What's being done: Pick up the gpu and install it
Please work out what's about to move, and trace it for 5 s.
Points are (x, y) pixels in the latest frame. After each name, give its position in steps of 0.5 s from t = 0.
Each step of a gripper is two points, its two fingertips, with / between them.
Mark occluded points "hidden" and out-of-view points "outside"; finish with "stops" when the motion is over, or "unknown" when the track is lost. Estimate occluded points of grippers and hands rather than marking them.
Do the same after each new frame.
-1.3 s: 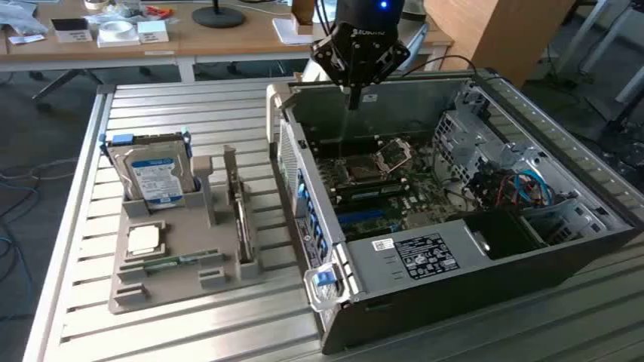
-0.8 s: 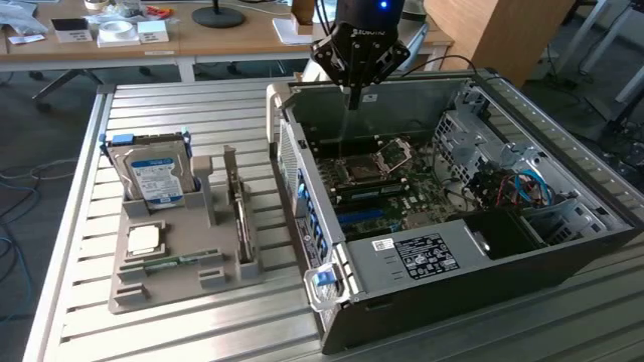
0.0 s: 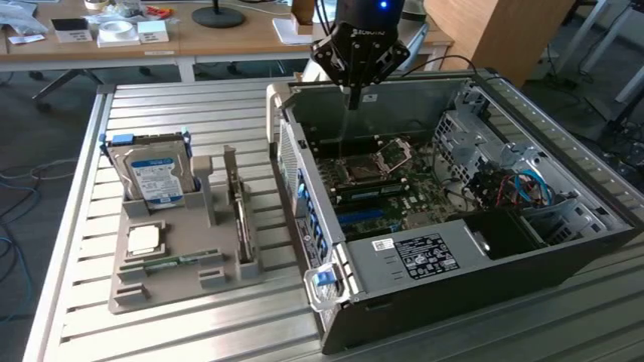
gripper: (350, 105)/(350, 105) (347, 106)/(346, 106) (341, 106)/(340, 106) (332, 106)/(332, 107) (323, 107)/(322, 107) (312, 107)/(311, 107) (300, 108)/(299, 108) (288, 109)/(287, 109) (274, 109)/(274, 110) (262, 110)/(261, 110) (250, 112)/(249, 112)

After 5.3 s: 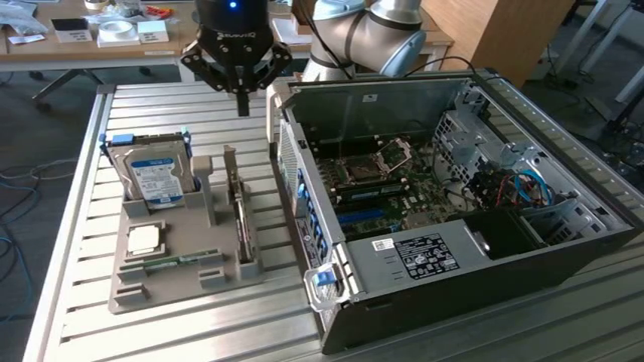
gripper: (243, 113)/(242, 113) (232, 114)/(231, 114) (227, 115)/(226, 115) (227, 115)/(226, 115) (227, 118)/(226, 118) (227, 123)/(227, 123) (228, 129)/(228, 129) (229, 134)/(229, 134) (229, 140)/(229, 140) (227, 145)/(227, 146) (226, 149)/(225, 149)

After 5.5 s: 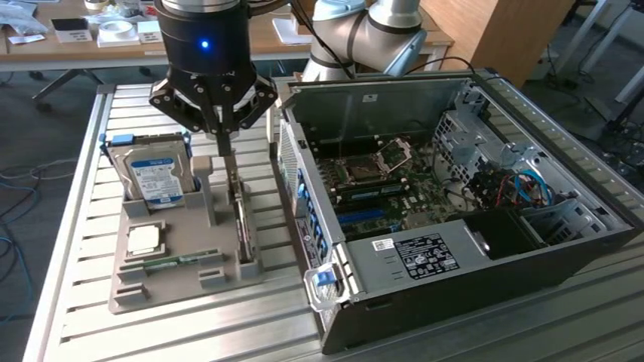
gripper: (225, 153)/(225, 153) (226, 153)/(225, 153) (225, 153)/(225, 153) (225, 153)/(225, 153) (225, 153)/(225, 153) (227, 153)/(223, 153) (236, 152)/(214, 153) (238, 152)/(212, 154) (239, 157)/(213, 159) (239, 163)/(214, 165) (240, 166)/(214, 169)

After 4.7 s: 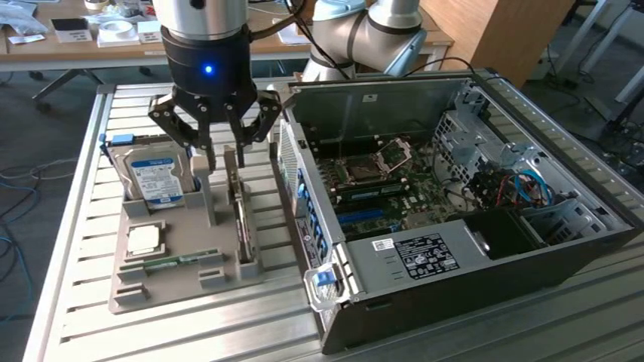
gripper: (240, 164)/(214, 166) (240, 168)/(215, 170) (240, 172)/(215, 174) (241, 175)/(216, 177) (241, 176)/(216, 178) (242, 176)/(217, 178) (245, 176)/(220, 179) (245, 180)/(221, 183) (246, 184)/(222, 187) (246, 187)/(222, 190) (246, 191)/(223, 194)

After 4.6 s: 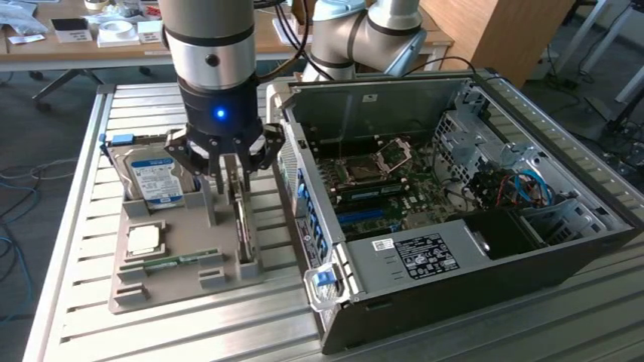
gripper: (246, 188)/(222, 190) (246, 192)/(223, 194) (246, 195)/(223, 198) (247, 198)/(224, 201) (247, 199)/(224, 202) (247, 199)/(224, 202) (247, 199)/(224, 202) (247, 200)/(224, 203) (247, 203)/(225, 205) stops

